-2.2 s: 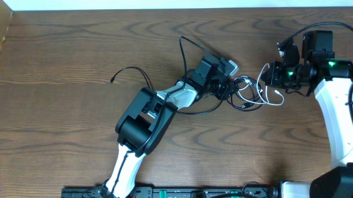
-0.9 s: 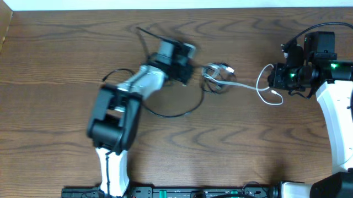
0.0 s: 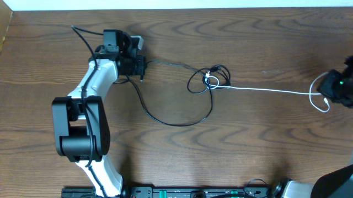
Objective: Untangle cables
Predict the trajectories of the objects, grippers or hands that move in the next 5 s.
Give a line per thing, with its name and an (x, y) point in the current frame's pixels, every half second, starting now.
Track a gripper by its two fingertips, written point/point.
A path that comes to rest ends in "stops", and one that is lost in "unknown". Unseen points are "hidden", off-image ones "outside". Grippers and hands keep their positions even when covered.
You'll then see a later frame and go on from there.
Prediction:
white cable: (270, 90) (279, 99) (269, 101) (245, 90) (232, 88) stops
long black cable: (172, 97) (176, 101) (182, 113) (185, 118) stops
short black cable: (193, 74) (164, 73) (156, 79) (164, 81) (183, 80) (188, 80) stops
robot's left gripper: (143, 65)/(144, 65) (101, 66)/(102, 66) (86, 72)/(87, 72) (120, 66)/(121, 66) (156, 68)/(156, 68) (161, 69)/(162, 69) (161, 70)/(162, 71) (161, 71)/(162, 71) (161, 72)/(162, 72) stops
robot's right gripper: (328, 91)/(328, 91) (350, 105)/(350, 105) (346, 103)/(346, 103) (291, 77)/(291, 77) (252, 78)/(272, 78) (221, 93)/(238, 84) (200, 113)/(214, 104) (196, 116)/(210, 106) (189, 116)/(204, 103) (190, 116)/(203, 104) (192, 117)/(205, 101)

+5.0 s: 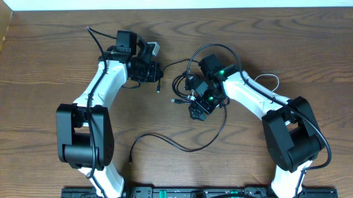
white cable: (234, 89) (234, 89) (234, 90) (230, 93) (223, 89) (236, 80) (226, 103) (225, 107) stops
long black cable: (184, 120) (184, 120) (184, 120) (181, 122) (175, 122) (184, 122) (192, 121) stops
robot's right gripper: (192, 117)/(205, 101) (193, 117)/(204, 103) (197, 113)/(198, 111) (197, 109)/(197, 109) (211, 63)/(211, 63) (256, 45)/(256, 45) outside (251, 41)/(273, 39) (219, 71)/(239, 64) (221, 93)/(243, 83) (209, 126)/(225, 115)

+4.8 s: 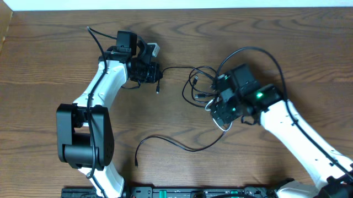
white cable: (225, 107) (225, 107) (225, 107) (225, 88) (225, 69) (241, 70) (260, 77) (299, 86) hidden hidden hidden
robot's left gripper: (160, 76)/(161, 76) (160, 76)/(161, 76) (160, 77)/(161, 78) (160, 78)/(161, 78) (160, 78)/(161, 78) (160, 78)/(161, 78) (160, 78)/(161, 78) (160, 76)/(161, 76) (161, 74)/(162, 74) (161, 72)/(162, 72) (166, 63)/(167, 63)
robot's right gripper: (212, 115)/(230, 105) (210, 131)/(225, 121) (206, 128)/(219, 118) (210, 112)/(210, 112) (233, 40)/(233, 40) (276, 33)/(276, 33) (286, 50)/(286, 50) (326, 60)/(326, 60) outside outside outside

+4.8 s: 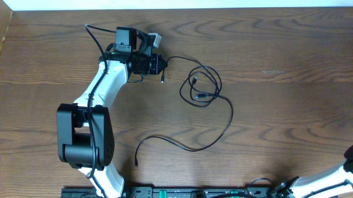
robot's left gripper: (165, 64)/(166, 64) (166, 63)/(167, 63) (167, 63)/(167, 63) (167, 63)/(167, 63) (167, 62)/(167, 62) (168, 62)/(168, 62) (169, 63)/(169, 63) (168, 70)/(169, 70) (168, 72)/(169, 72) (168, 75)/(168, 74) (168, 75)/(168, 75)
robot's right gripper: outside outside outside outside outside outside outside (350, 64)/outside (306, 63)/(337, 73) (279, 71)/(311, 75) (263, 86)/(292, 88)

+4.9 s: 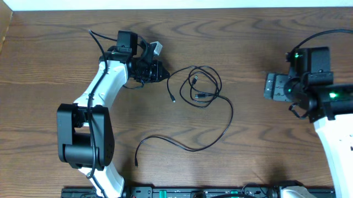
long black cable: (192, 121) (192, 121) (192, 121) (192, 121) (192, 121) (192, 121) (192, 121) (192, 121) (191, 120) (194, 117) (196, 114)
short black cable: (196, 86) (196, 86) (196, 86) (196, 86) (196, 86) (196, 86) (196, 86) (196, 86) (196, 84) (203, 74) (210, 65)
robot's left gripper: (168, 75)/(168, 75) (168, 76)/(168, 76) (168, 76)/(168, 76) (171, 77)/(172, 77) (176, 79)/(178, 79) (177, 83)/(180, 83) (168, 82)/(171, 82) (167, 85)/(170, 85) stops
robot's right gripper: (266, 84)/(296, 87) (250, 84)/(279, 84) (227, 90)/(254, 86) (221, 100)/(245, 96) (211, 96)/(228, 92) (206, 87)/(223, 84) (205, 81)/(221, 79) (210, 86)/(220, 85) (215, 88)/(215, 88) (215, 88)/(215, 88) (213, 62)/(213, 62)

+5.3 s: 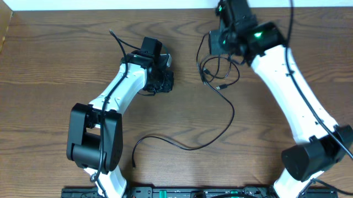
short black cable: (214, 59) (227, 46) (255, 54) (252, 75) (283, 73) (325, 88) hidden hidden hidden hidden hidden
robot's left gripper: (168, 88)/(171, 88) (168, 87)/(171, 88) (168, 87)/(171, 87) (167, 87)/(172, 87) (166, 87)/(174, 87) (168, 90)/(176, 90) (181, 95)/(189, 97) (191, 105)/(199, 107) stops
robot's right gripper: (219, 37)/(219, 37) (249, 10)/(249, 10) (263, 20)/(263, 20) (269, 41)/(269, 41) (311, 41)/(311, 41) outside outside outside outside outside outside

